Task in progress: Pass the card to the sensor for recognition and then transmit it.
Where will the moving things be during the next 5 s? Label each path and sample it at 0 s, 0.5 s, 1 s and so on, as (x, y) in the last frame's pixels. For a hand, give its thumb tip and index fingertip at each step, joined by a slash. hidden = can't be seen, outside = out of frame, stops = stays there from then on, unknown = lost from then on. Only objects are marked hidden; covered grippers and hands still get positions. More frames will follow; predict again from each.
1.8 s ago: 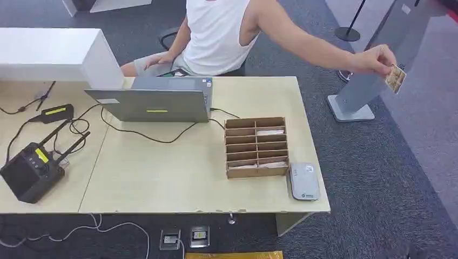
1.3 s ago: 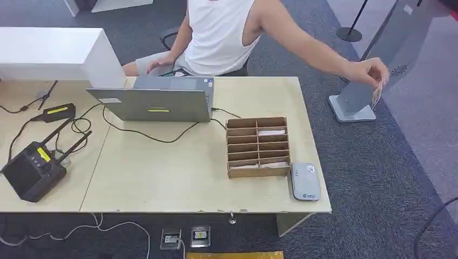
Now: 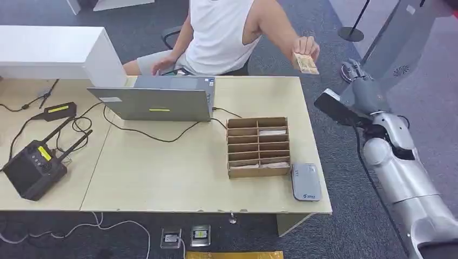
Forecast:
tan printed card: (306, 63) (313, 86) (329, 88) (346, 85) (353, 92) (353, 125) (342, 150) (327, 157) hidden (318, 175) (321, 169)
human hand on the left: (164, 67)/(153, 74) (164, 67)/(153, 74) (164, 67)/(154, 74) (165, 67)/(154, 74) (171, 67)/(162, 73) (173, 65)/(165, 70) (172, 55)/(161, 59) (175, 55)/(162, 57) (174, 56)/(163, 57) (172, 58)/(162, 59) (176, 64)/(165, 64)
human hand on the right: (298, 55)/(307, 54) (305, 82)/(315, 81) (305, 81)/(314, 80) (302, 74)/(310, 72) (219, 57)/(213, 52) (174, 67)/(171, 73) (176, 60)/(164, 69) (177, 59)/(162, 69) (177, 59)/(161, 68) (177, 61)/(161, 69) (200, 49)/(192, 55)
robot hand: (337, 96)/(342, 69) (336, 96)/(342, 69) (342, 93)/(348, 71) (349, 88)/(354, 74) (354, 93)/(358, 83) (359, 124)/(365, 112) (347, 148)/(354, 135) (331, 156)/(336, 145) (325, 165)/(328, 153) (323, 173)/(327, 160) (326, 167)/(330, 155)

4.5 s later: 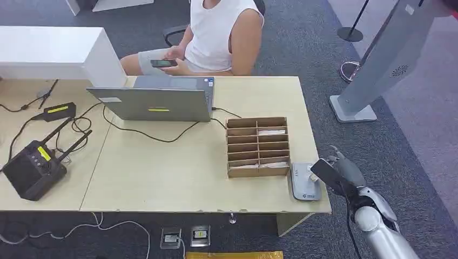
tan printed card: (318, 175) (321, 169) (362, 77) (337, 69) (299, 75) (243, 102) (242, 102) stops
human hand on the left: (172, 58)/(162, 59) (176, 64)/(165, 64) (177, 67)/(165, 64) (177, 67)/(164, 63) (176, 67)/(163, 63) stops
human hand on the right: (177, 61)/(161, 69) (200, 49)/(192, 55) (294, 99)/(300, 109) (307, 79)/(313, 82) (296, 76)/(300, 74) (250, 99)/(246, 97) (248, 100)/(242, 103) (248, 102)/(243, 108) (248, 104)/(243, 112) stops
robot hand: (323, 173)/(327, 160) (326, 167)/(330, 155) (359, 81)/(363, 70) (336, 75)/(337, 62) (318, 73)/(327, 51) (310, 76)/(339, 39) (336, 81)/(354, 41) (312, 145)/(325, 102) (300, 167)/(308, 124) (296, 176)/(304, 132) (292, 179)/(301, 133)

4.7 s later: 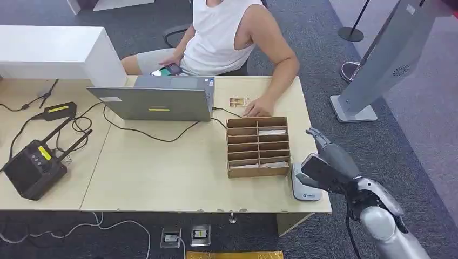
tan printed card: (274, 166) (274, 166) (274, 166) (274, 166) (274, 166) (274, 166) (274, 166) (276, 169) (286, 146) (296, 116) (303, 87)
human hand on the right: (249, 106)/(244, 114) (249, 106)/(244, 114) (248, 106)/(243, 114) (248, 106)/(243, 114) (248, 106)/(243, 114) (248, 106)/(243, 114) (248, 106)/(243, 114) (248, 106)/(243, 114) (255, 102)/(251, 111) (263, 97)/(262, 106) (278, 86)/(281, 90)
robot hand: (296, 176)/(306, 131) (289, 180)/(298, 135) (281, 185)/(290, 139) (278, 186)/(286, 141) (277, 184)/(285, 141) (276, 182)/(284, 141) (274, 185)/(278, 146) (276, 179)/(276, 162) (286, 153)/(287, 140) (298, 123)/(301, 108) (307, 93)/(308, 78)

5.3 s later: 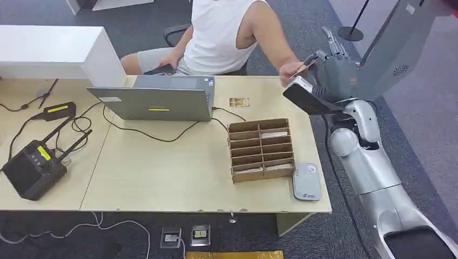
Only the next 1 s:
tan printed card: (303, 69) (298, 83) (278, 109)
human hand on the right: (292, 75)/(301, 69) (289, 87)/(300, 82) (283, 102)/(284, 106)
robot hand: (308, 77)/(306, 62) (306, 97)/(301, 72) (336, 89)/(355, 50)

